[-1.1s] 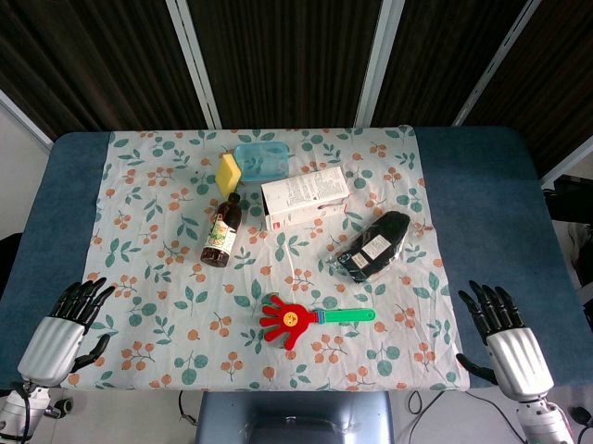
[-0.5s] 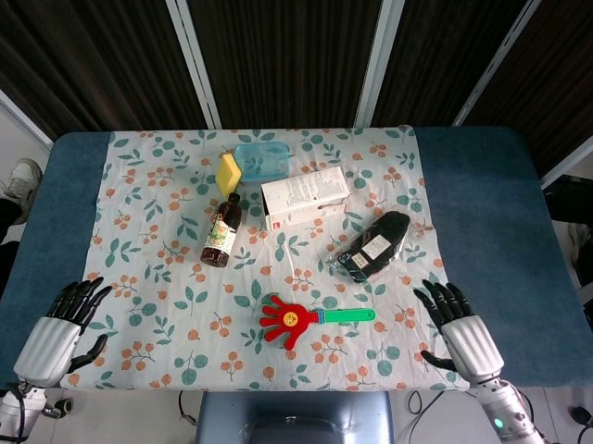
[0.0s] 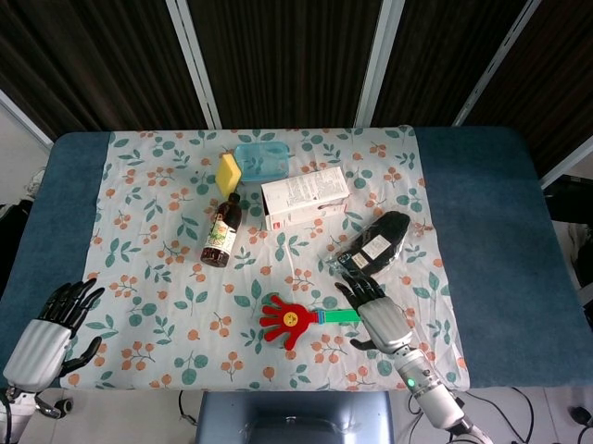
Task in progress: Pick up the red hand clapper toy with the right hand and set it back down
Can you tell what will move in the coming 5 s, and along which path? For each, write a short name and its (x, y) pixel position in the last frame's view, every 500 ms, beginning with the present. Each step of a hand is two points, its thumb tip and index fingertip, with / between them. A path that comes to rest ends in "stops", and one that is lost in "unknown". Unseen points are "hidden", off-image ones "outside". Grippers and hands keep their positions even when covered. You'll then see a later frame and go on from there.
red hand clapper toy: (306, 319) (306, 319) (306, 320) (304, 320) (299, 318) (301, 310) (303, 311) (300, 324) (316, 318) (313, 307) (293, 314)
right robot hand: (351, 341)/(335, 284) (338, 329)/(328, 299) (333, 325)/(327, 308) (331, 324)/(325, 310) (326, 323)/(321, 309) (327, 322)/(325, 305) (331, 326)/(330, 307) (330, 334)/(326, 315) (344, 335)/(339, 313) (337, 326)/(335, 304) (322, 320)/(318, 306)

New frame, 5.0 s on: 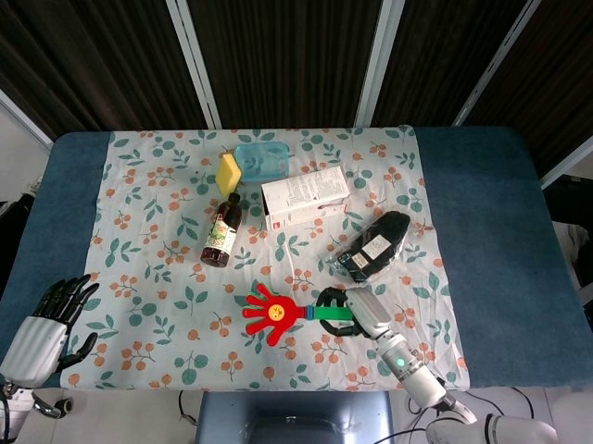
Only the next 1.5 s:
right robot hand: (322, 320)/(318, 306) (341, 327)/(334, 294) (400, 337)/(396, 276) (450, 341)/(458, 280)

